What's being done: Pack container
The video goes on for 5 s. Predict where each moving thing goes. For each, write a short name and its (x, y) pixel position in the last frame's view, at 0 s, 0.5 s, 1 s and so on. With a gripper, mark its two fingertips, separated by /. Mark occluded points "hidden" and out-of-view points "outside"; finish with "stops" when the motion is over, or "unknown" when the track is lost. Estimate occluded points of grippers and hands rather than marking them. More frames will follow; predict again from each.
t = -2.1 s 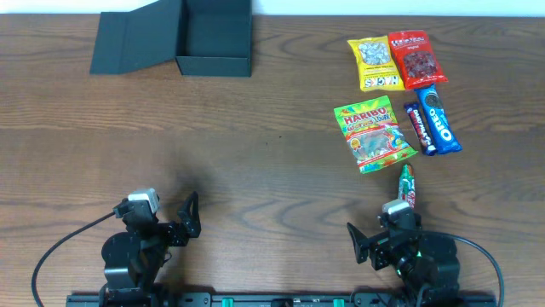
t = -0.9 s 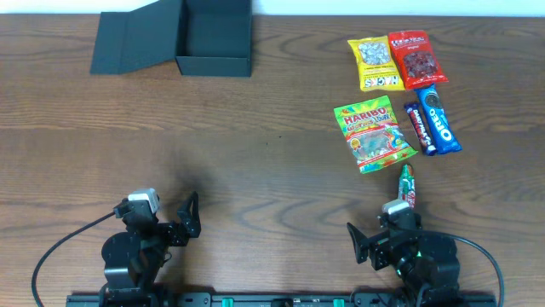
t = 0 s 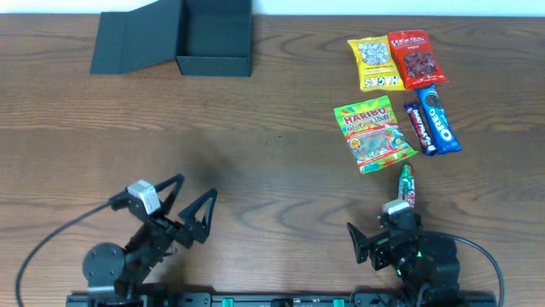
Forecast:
black box with hinged lid: (175, 38) (175, 38) (175, 38) (175, 50) (177, 83) (178, 93) (178, 93) (178, 93) (191, 96) (213, 102) (238, 105)
left gripper: (181, 176)/(215, 190) (177, 96)/(209, 96) (198, 49)/(225, 47) (204, 65)/(231, 65) (208, 86)/(235, 91) (210, 82)/(239, 86) (192, 75)/(227, 61) (188, 123)/(219, 92) (192, 149)/(216, 121) (197, 156)/(213, 142) (207, 152)/(222, 146)

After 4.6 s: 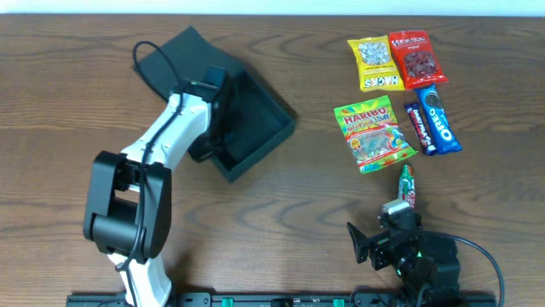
black box with hinged lid: (217, 103) (244, 106) (265, 107) stops
green Haribo bag: (374, 135) (374, 135) (374, 135) (374, 135) (374, 135) (374, 135) (374, 135) (374, 135) (373, 131) (371, 129) (332, 107)
left gripper: (198, 157)/(213, 147) (210, 150)/(224, 146) (219, 141)/(238, 141) (216, 128)/(251, 127) (211, 132)/(246, 132) (209, 135)/(243, 136) (215, 123)/(248, 128) (218, 121)/(250, 130) (218, 122)/(250, 132) (209, 119)/(241, 128) (177, 127)/(211, 130)
right gripper: (348, 223)/(382, 218) (348, 223)/(382, 218) (348, 223)/(382, 218) (348, 223)/(382, 218) (341, 222)/(373, 211) (337, 208)/(364, 191) (353, 164)/(381, 155) (365, 128)/(396, 126) (366, 130)/(388, 128) (366, 130)/(380, 128) (334, 117)/(345, 113)

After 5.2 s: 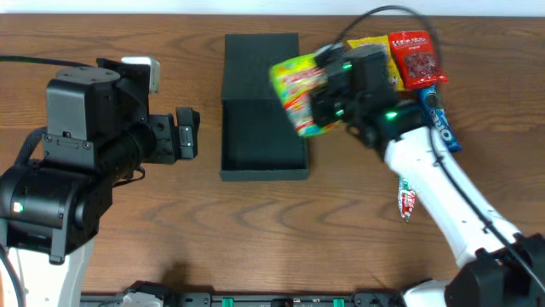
green Haribo bag: (306, 93) (289, 113) (273, 134) (263, 146) stops
blue Oreo pack: (438, 119) (438, 119) (438, 119) (438, 119) (438, 119) (438, 119) (438, 119) (438, 119) (438, 119) (426, 112) (374, 75)
left gripper: (160, 134)/(195, 133) (160, 135)/(195, 134) (160, 135)/(195, 134) (160, 136)/(195, 135) (160, 136)/(195, 134) (158, 135)/(193, 133) (166, 112)/(200, 111) (175, 88)/(208, 87) (181, 77)/(213, 76) (178, 81)/(211, 79) (154, 105)/(189, 100)
right gripper: (313, 108)/(324, 102) (294, 124)/(304, 117) (275, 140)/(285, 131) (265, 143)/(275, 135) (276, 155)/(288, 140) (272, 131)/(291, 114) (354, 114)/(378, 107) (423, 102)/(450, 102) (424, 111)/(447, 108) (417, 107)/(434, 103) (366, 76)/(380, 65)

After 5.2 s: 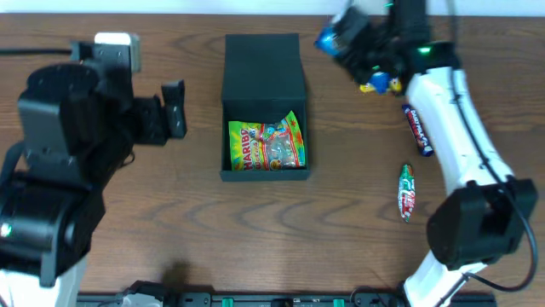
blue Oreo pack: (353, 61) (323, 79) (294, 98) (265, 117) stops
yellow Hacks candy bag: (376, 64) (376, 64) (376, 64) (376, 64) (376, 64) (367, 68) (334, 86) (302, 104) (271, 123) (255, 140) (256, 149)
left gripper: (145, 114)/(181, 109) (142, 125)/(178, 121) (140, 136)/(176, 132) (138, 148)/(174, 144) (177, 91)/(208, 91) (187, 74)/(217, 73) (171, 71)/(202, 69) (154, 67)/(188, 64) (141, 71)/(176, 66) (136, 78)/(171, 73) (136, 78)/(171, 74)
right gripper: (346, 63)/(359, 50) (318, 71)/(331, 55) (290, 78)/(303, 60) (262, 86)/(276, 65) (335, 61)/(362, 53) (347, 74)/(371, 68) (323, 92)/(341, 85) (299, 110)/(310, 102) (274, 129)/(281, 120) (251, 144)/(259, 132) (249, 146)/(259, 130)

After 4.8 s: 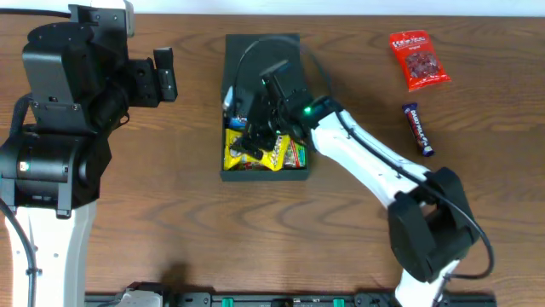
red Hacks candy bag: (419, 61) (419, 61) (419, 61) (419, 61) (419, 61) (419, 60) (420, 59) (414, 58) (342, 69) (287, 95) (255, 146)
left gripper: (136, 78)/(171, 73) (136, 78)/(171, 74) (136, 78)/(171, 74) (140, 76)/(175, 73) (164, 66)/(197, 65) (195, 58)/(224, 58) (196, 55)/(225, 54) (190, 53)/(220, 51) (148, 52)/(182, 48) (119, 57)/(155, 52) (109, 69)/(145, 64)
right gripper: (240, 149)/(252, 132) (257, 146)/(266, 130) (257, 150)/(267, 133) (288, 110)/(303, 93) (404, 42)/(434, 39) (408, 51)/(435, 51) (410, 59)/(430, 59) (405, 62)/(418, 61) (337, 76)/(348, 70) (283, 102)/(292, 92) (251, 146)/(258, 135)

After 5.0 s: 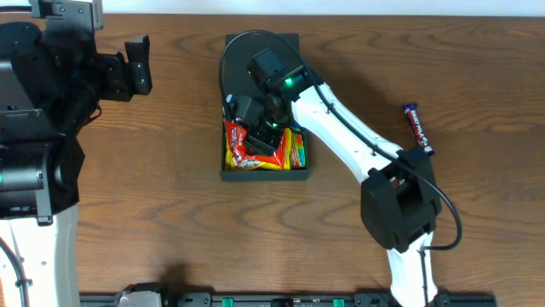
purple Dairy Milk bar: (417, 130) (417, 130) (417, 130) (417, 130) (417, 130) (417, 130) (417, 130) (417, 130) (416, 129) (403, 120) (355, 86)
right gripper: (251, 146)/(258, 135) (250, 122)/(263, 101) (251, 148)/(262, 134) (243, 134)/(255, 119) (248, 148)/(257, 136) (318, 90)/(332, 68) (382, 113)/(403, 102) (407, 129)/(430, 123) (408, 136)/(426, 131) (398, 126)/(410, 123) (352, 93)/(364, 90)

